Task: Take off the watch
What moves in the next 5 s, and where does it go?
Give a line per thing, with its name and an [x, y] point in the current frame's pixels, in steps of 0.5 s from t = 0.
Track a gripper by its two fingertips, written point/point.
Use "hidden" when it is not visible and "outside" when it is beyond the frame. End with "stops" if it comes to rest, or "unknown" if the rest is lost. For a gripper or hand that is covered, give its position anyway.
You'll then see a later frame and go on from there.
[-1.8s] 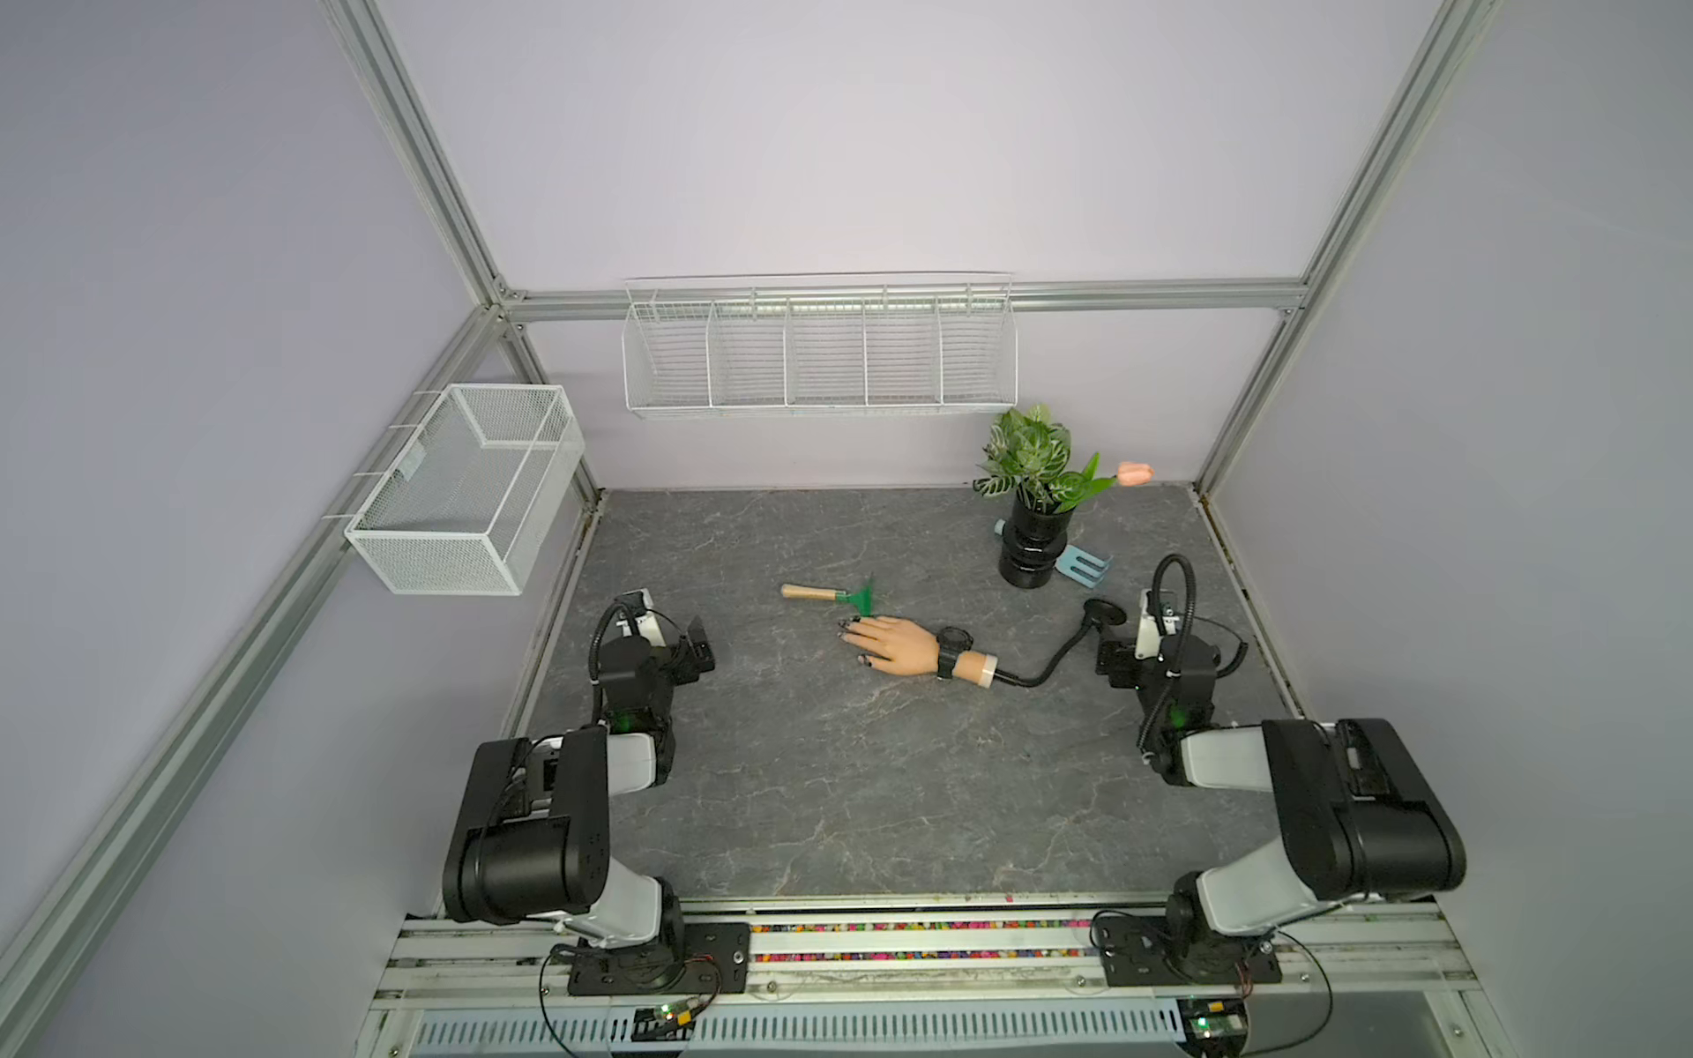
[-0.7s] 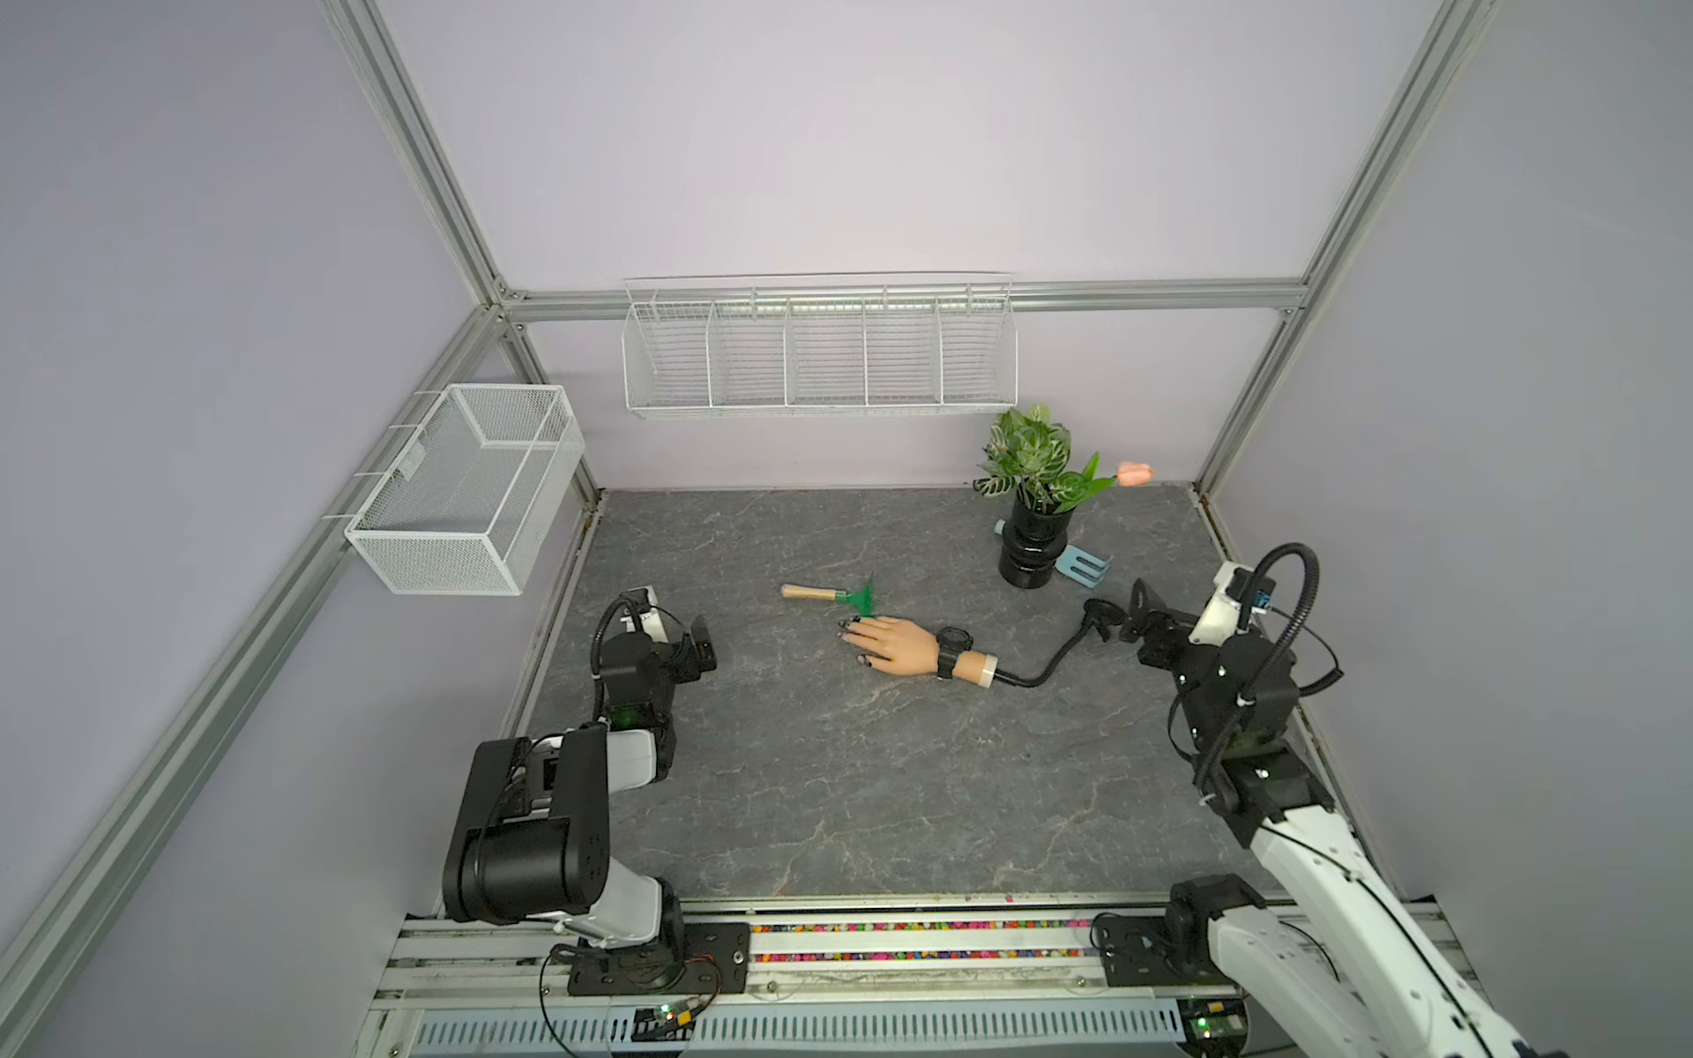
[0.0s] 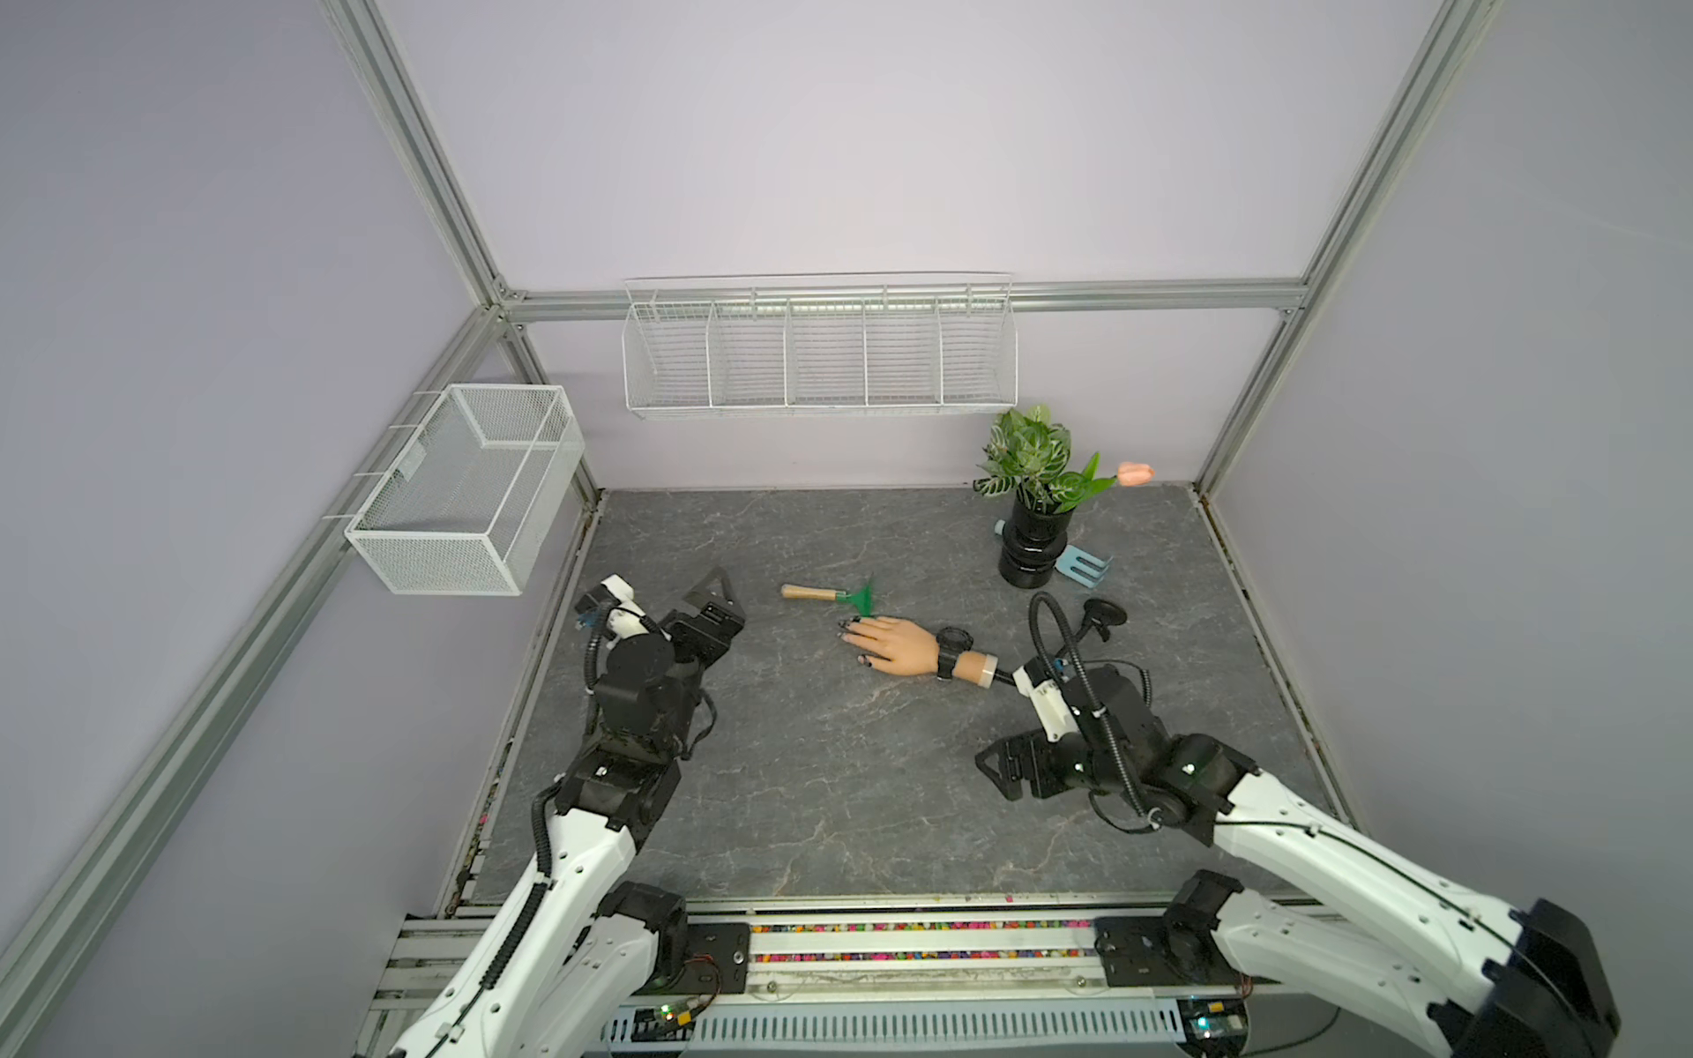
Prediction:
mannequin hand with black gooseneck stand: [947, 651] [947, 651] [947, 651] [947, 651] [943, 653] [922, 667] [907, 678] [899, 682] [897, 682] [898, 692] [900, 703]
black wristwatch: [952, 651] [952, 651] [952, 651] [952, 651] [947, 653] [923, 662] [907, 674] [897, 681] [894, 681] [897, 689] [901, 700]
robot's left gripper: [678, 612]/[719, 570] [871, 713]/[891, 658] [948, 690]/[953, 638] [917, 680]/[920, 625] [915, 681]/[921, 631] [881, 677]/[890, 650] [855, 691]/[866, 670] [855, 691]/[864, 675] [841, 698]/[857, 674] [783, 626]/[842, 604] [819, 645]/[857, 709]
robot's right gripper: [978, 760]/[1031, 744] [972, 749]/[1021, 742] [1026, 739]/[1076, 740] [1043, 750]/[1093, 752] [1056, 761]/[1102, 765] [1033, 758]/[1084, 757] [948, 730]/[994, 701] [910, 745]/[944, 710] [909, 727]/[929, 709] [915, 735]/[933, 721] [917, 749]/[931, 737]

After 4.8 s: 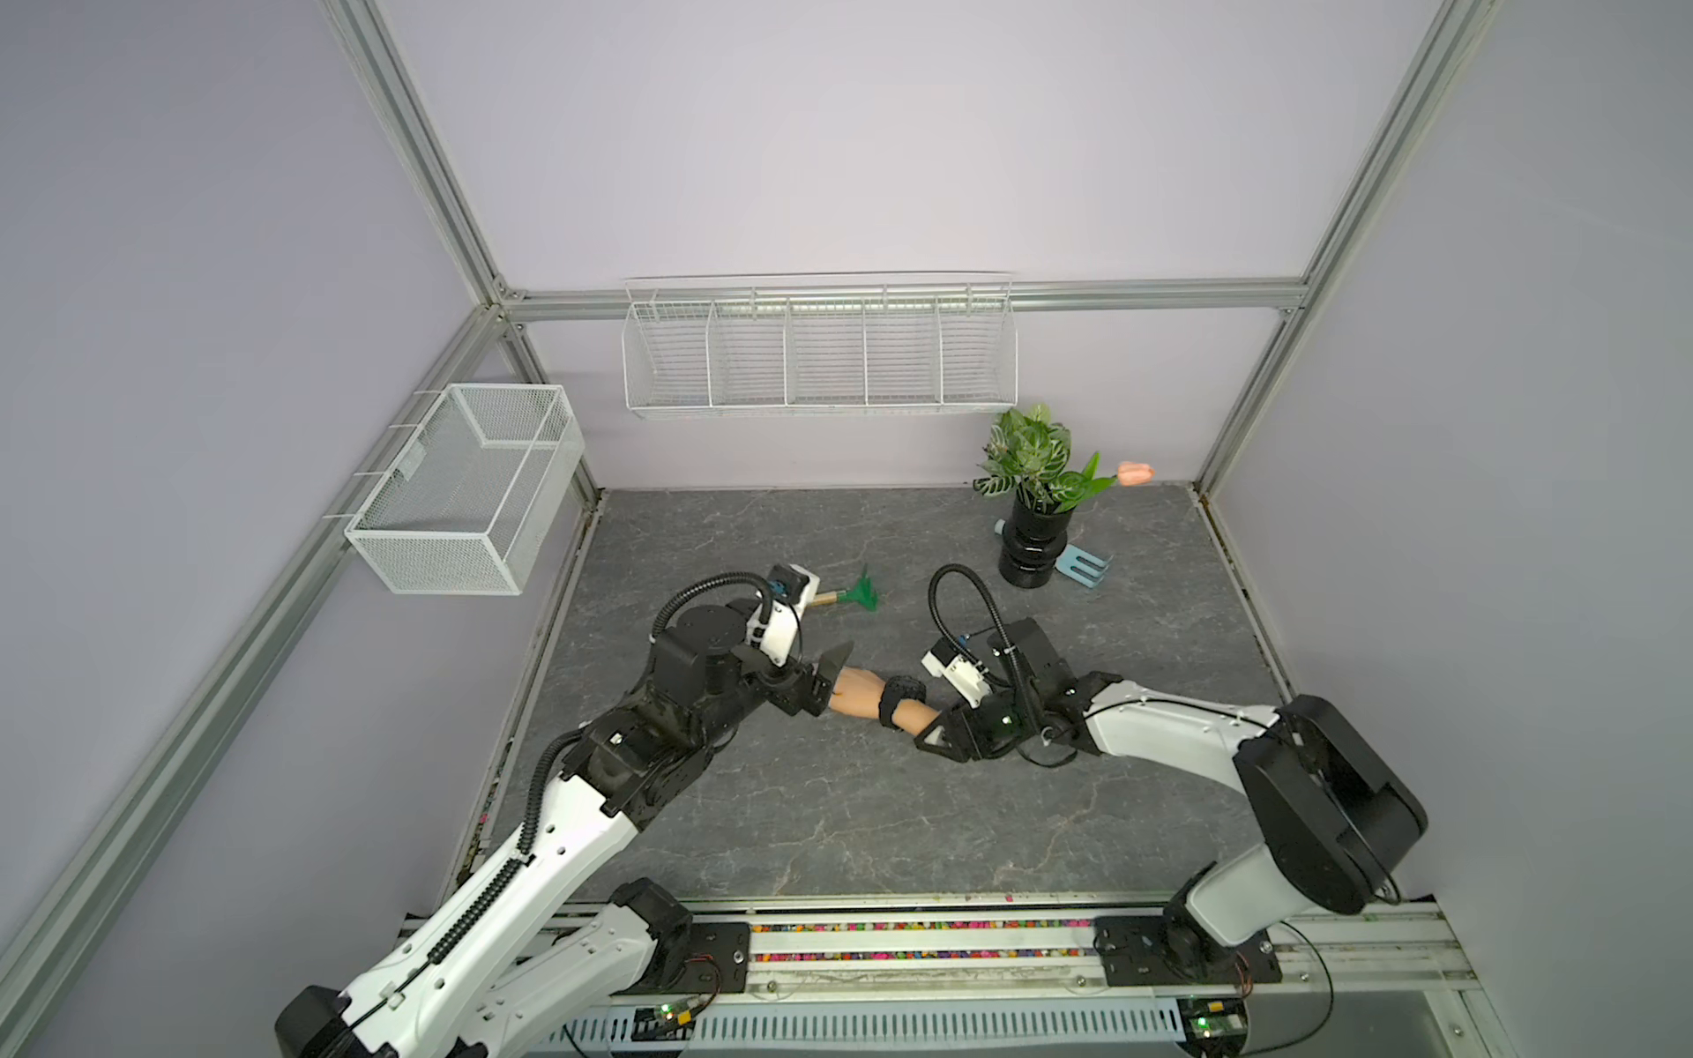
mannequin hand with black gooseneck stand: [899, 701] [901, 706] [902, 709] [903, 712] [907, 730] [918, 735] [921, 745] [923, 741] stops
black wristwatch: [899, 698] [904, 702] [906, 704] [904, 708] [902, 730] [919, 731] [924, 741] [928, 733] stops
robot's left gripper: [786, 606]/[849, 644] [855, 699]/[861, 770] [846, 679]/[854, 732] [842, 706]/[844, 717] [848, 714]/[850, 727] [864, 732]/[866, 743] [866, 733]/[877, 766] [865, 665]/[891, 728] [796, 618]/[869, 625] [779, 646]/[849, 635] [773, 648]/[844, 636]
robot's right gripper: [916, 744]/[931, 731] [923, 747]/[936, 737] [925, 745]/[938, 735] [923, 735]/[942, 719] [952, 752]/[980, 692] [967, 736]/[1008, 677] [1038, 730]/[1094, 696] [1000, 703]/[1055, 680] [943, 729]/[976, 717] [918, 739]/[942, 727] [912, 740]/[926, 732]

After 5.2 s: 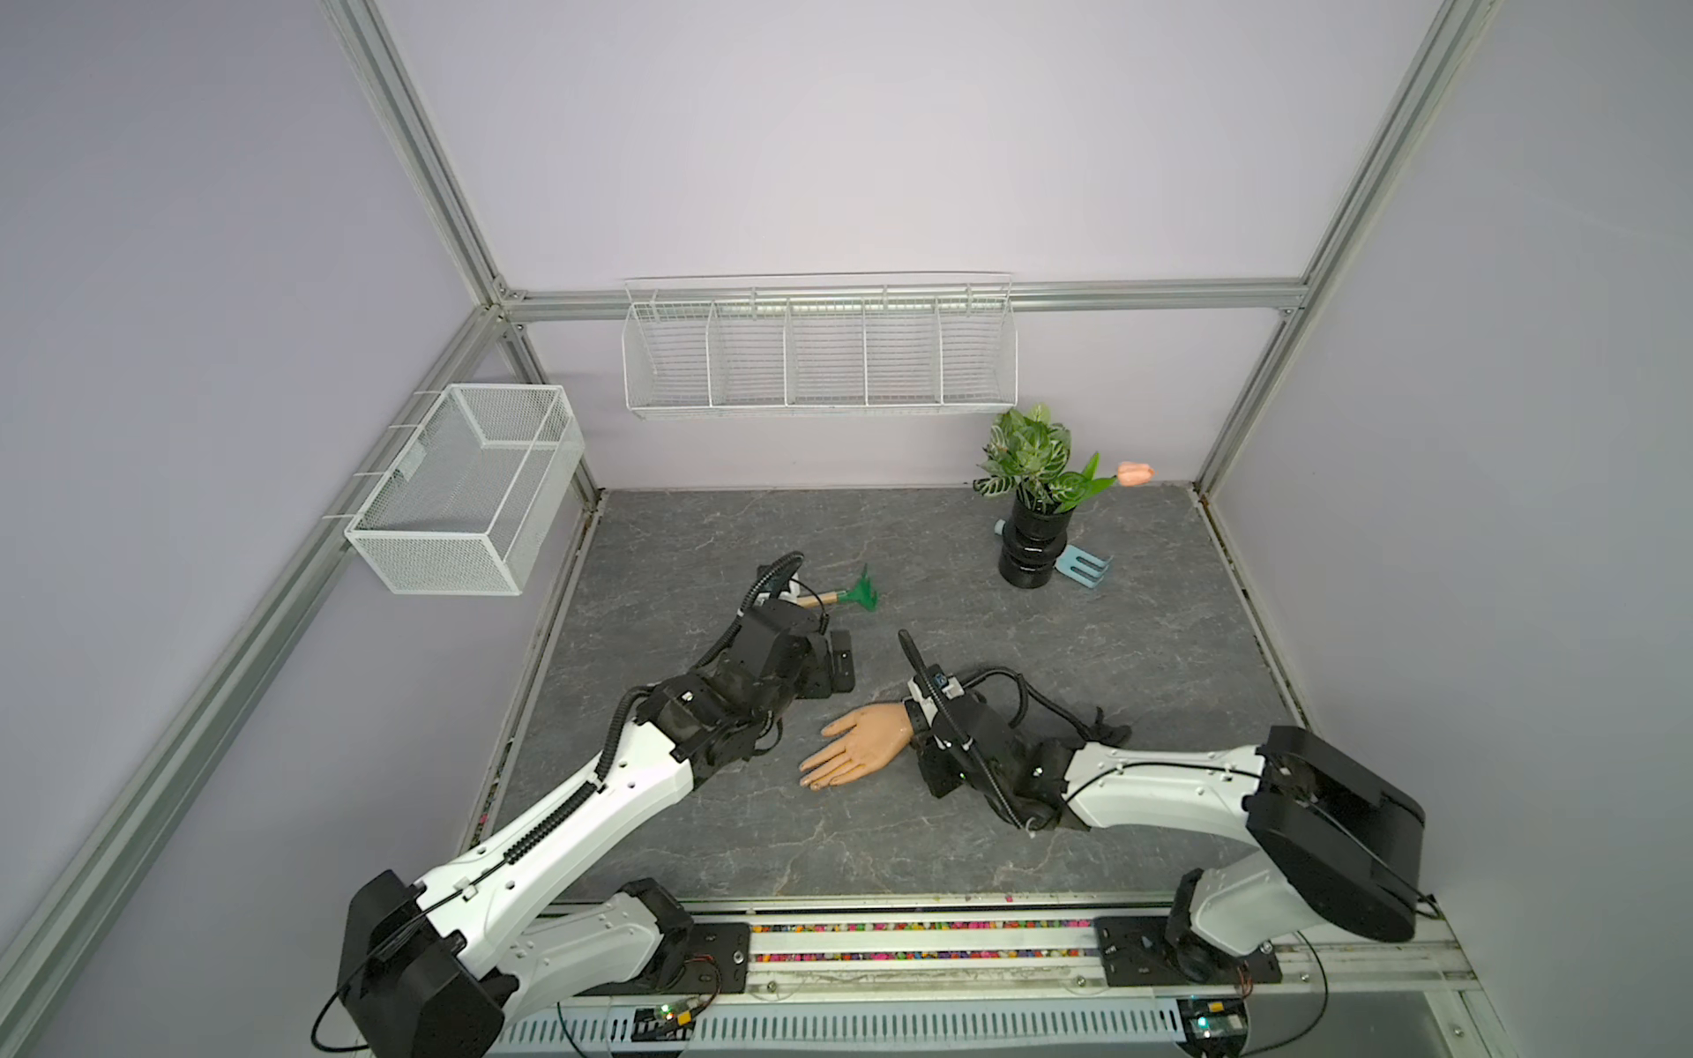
black wristwatch: [923, 722] [939, 733] [942, 743] [945, 741] [949, 738] [954, 738] [955, 738] [950, 739] [944, 740] stops
robot's left gripper: [775, 643]/[847, 639] [875, 651]/[895, 730] [930, 698]/[929, 759] [947, 667]/[970, 723] [969, 708]/[1003, 696] [928, 727]/[956, 702] [937, 738]/[960, 717] [950, 735]/[969, 718] [943, 733]/[954, 723] [928, 741]/[938, 729] [922, 740]/[931, 728]
robot's right gripper: [914, 741]/[927, 733] [938, 755]/[946, 743] [941, 768]/[946, 758] [953, 739]/[980, 707] [1074, 681]/[1128, 678] [1047, 723]/[1095, 713] [1034, 729]/[1081, 716] [1028, 732]/[1074, 717] [994, 757]/[1029, 727] [953, 762]/[977, 734] [932, 752]/[956, 723]

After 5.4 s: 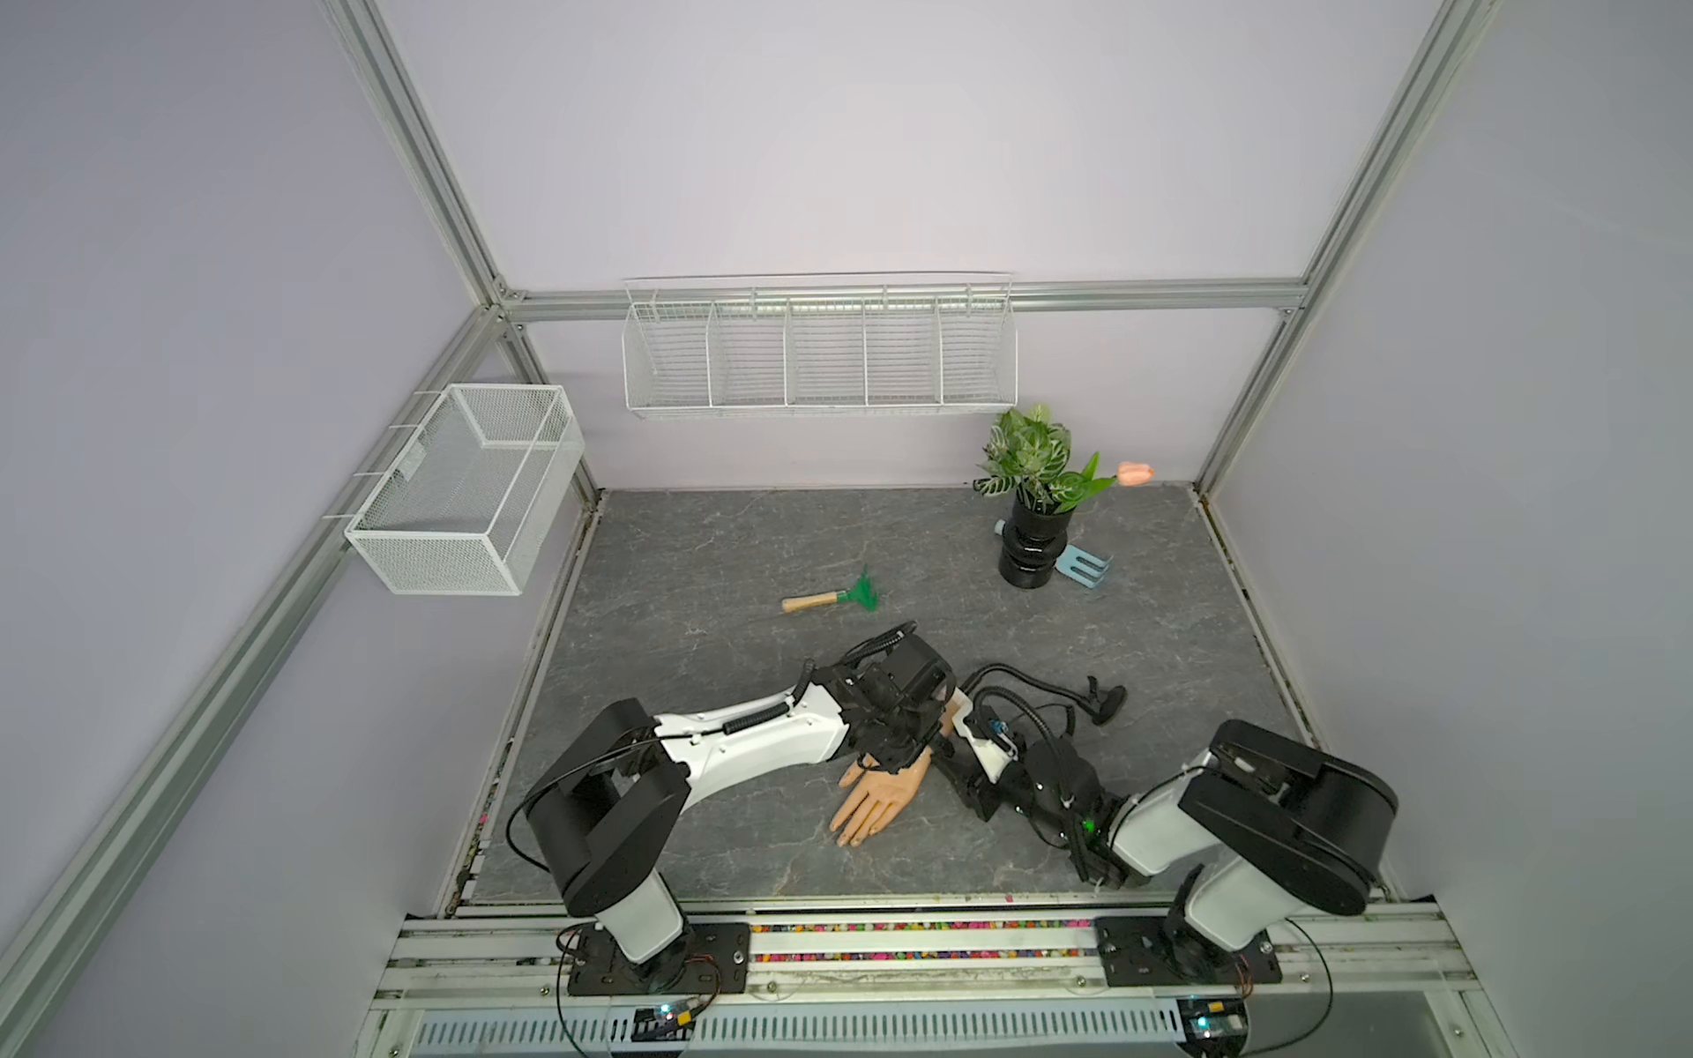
robot's left gripper: [922, 739]/[931, 728] [921, 737]/[929, 727] [919, 737]/[926, 728] [918, 737]/[924, 729] [918, 741]/[924, 732] [898, 727]/[904, 718] [863, 691]/[886, 670] [893, 642]/[914, 700] [955, 722]/[949, 779] [963, 699]/[948, 742] [967, 722]/[952, 758]
robot's right gripper: [932, 757]/[954, 732] [925, 747]/[947, 722] [921, 740]/[940, 718] [921, 748]/[937, 730] [930, 753]/[939, 742] [925, 750]/[934, 740] [940, 757]/[948, 749] [956, 736]/[963, 728] [967, 733]/[981, 723] [1006, 729]/[1027, 729] [999, 737]/[1024, 738]

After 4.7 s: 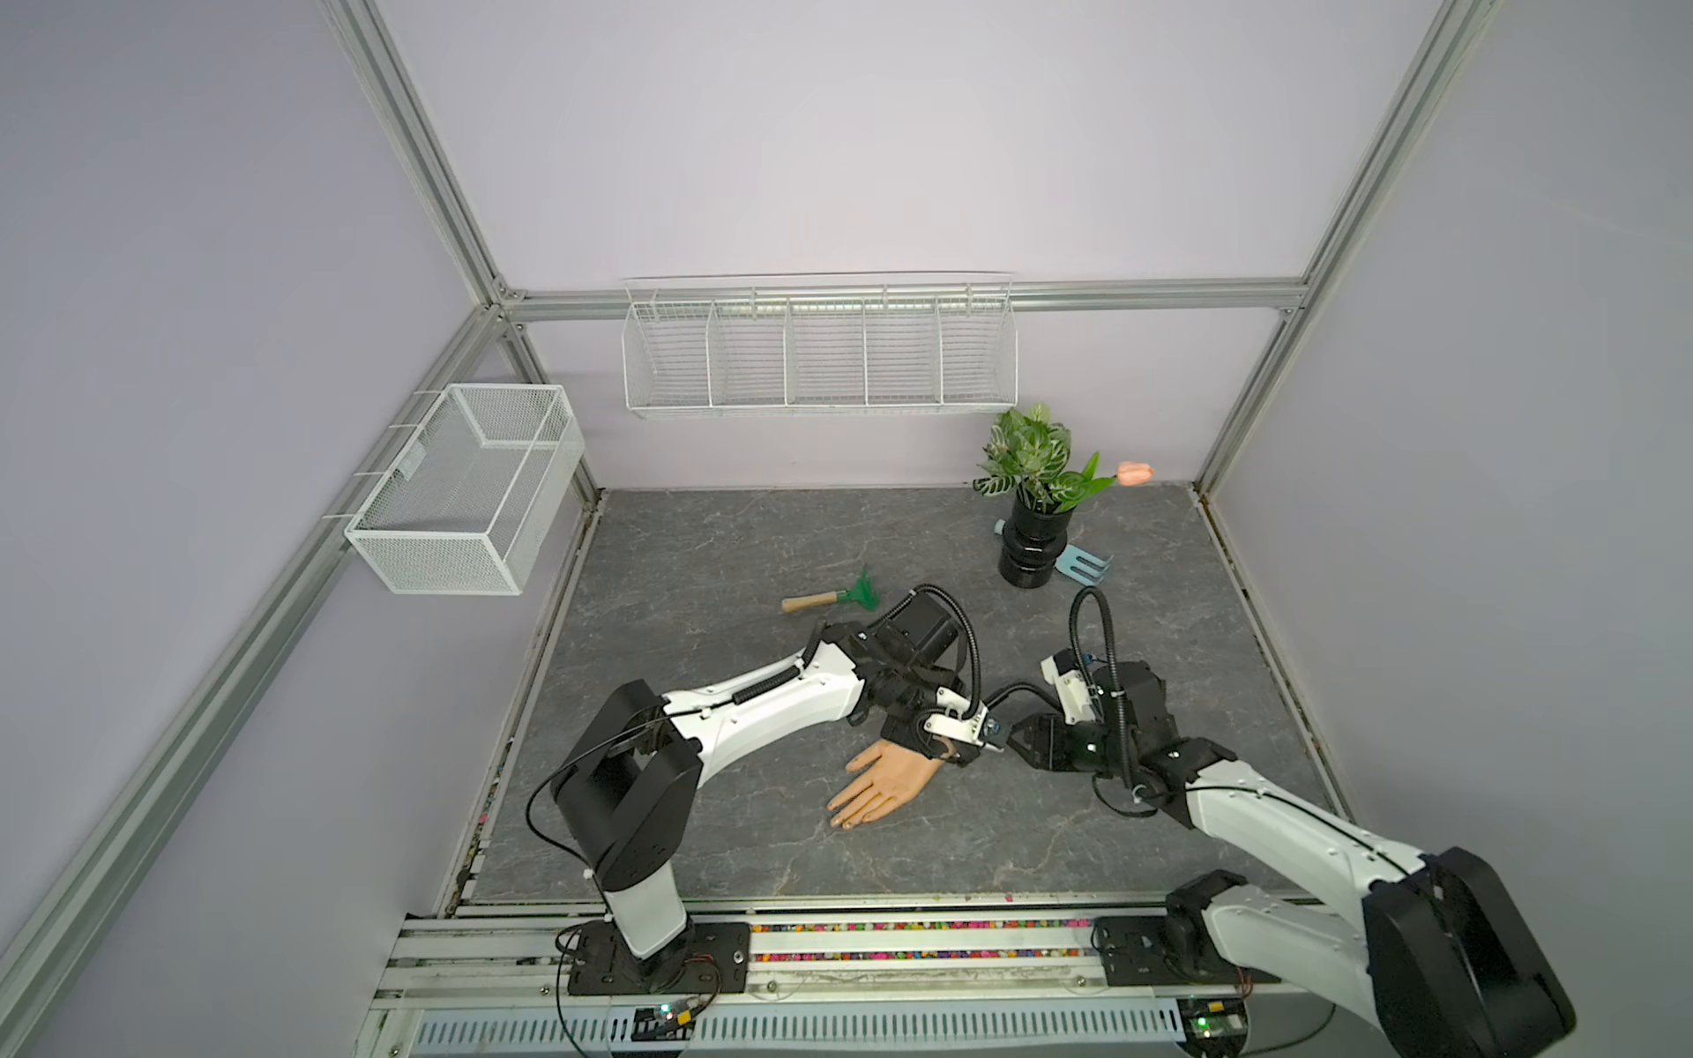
robot's left gripper: [960, 713]/[945, 750] [968, 720]/[957, 747] [962, 722]/[957, 736] [944, 731]/[945, 745] [944, 730]/[946, 743] [932, 731]/[935, 745] [919, 741]/[923, 753] [899, 717]/[921, 755] [859, 699]/[904, 750] [843, 723]/[885, 777] [865, 722]/[909, 774]
robot's right gripper: [1003, 735]/[1023, 737] [999, 734]/[1026, 735] [980, 761]/[1007, 742] [978, 734]/[1003, 732] [946, 732]/[972, 733] [955, 728]/[982, 729] [982, 738]/[1012, 742] [943, 732]/[968, 730] [943, 733]/[968, 724] [952, 742]/[978, 724] [916, 738]/[931, 733]

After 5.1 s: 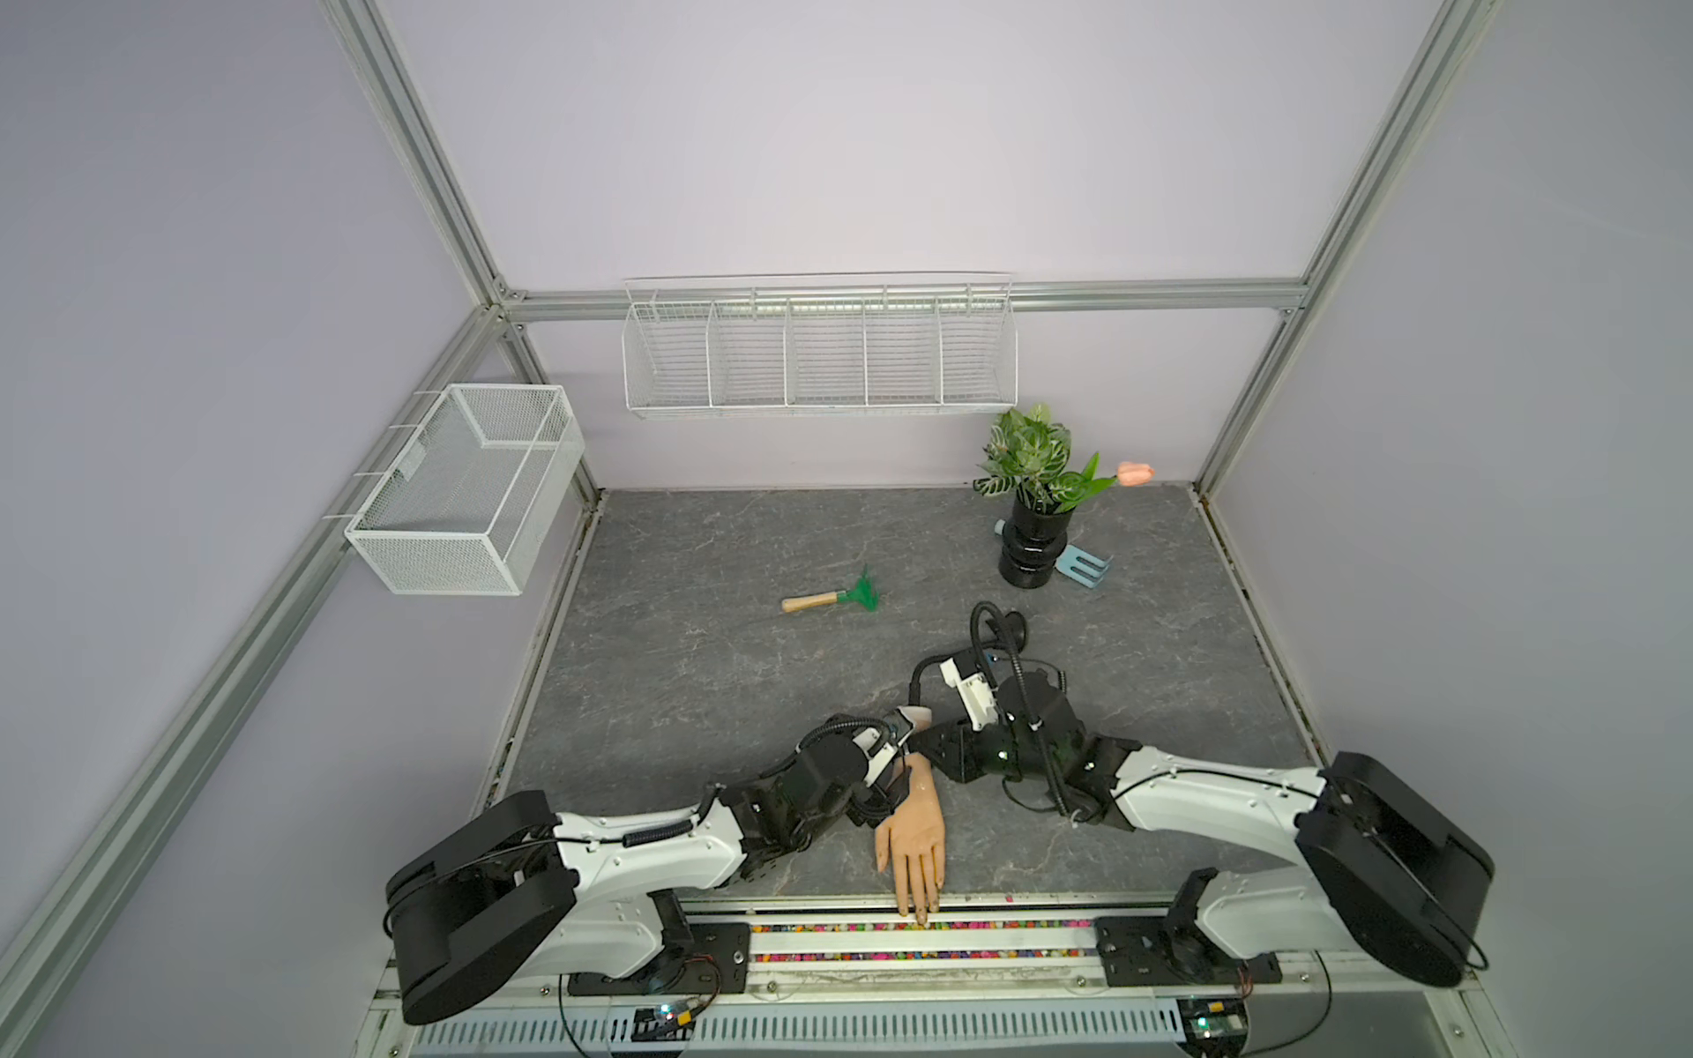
mannequin hand with black gooseneck stand: [926, 775] [920, 764] [923, 759] [915, 758] [907, 757] stops
robot's left gripper: [864, 721]/[906, 768] [852, 710]/[894, 746] [850, 704]/[899, 741] [874, 713]/[883, 719] [874, 714]/[882, 720] [876, 714]/[884, 719] [853, 709]/[879, 725] [816, 705]/[859, 725] [845, 714]/[883, 749] [858, 699]/[889, 728] [876, 693]/[889, 705]
robot's right gripper: [910, 741]/[918, 739] [903, 734]/[905, 733] [902, 731]/[903, 732] [893, 737]/[908, 739] [941, 726]/[969, 709] [914, 749]/[938, 718] [901, 730]/[926, 704] [913, 720]/[916, 717] stops

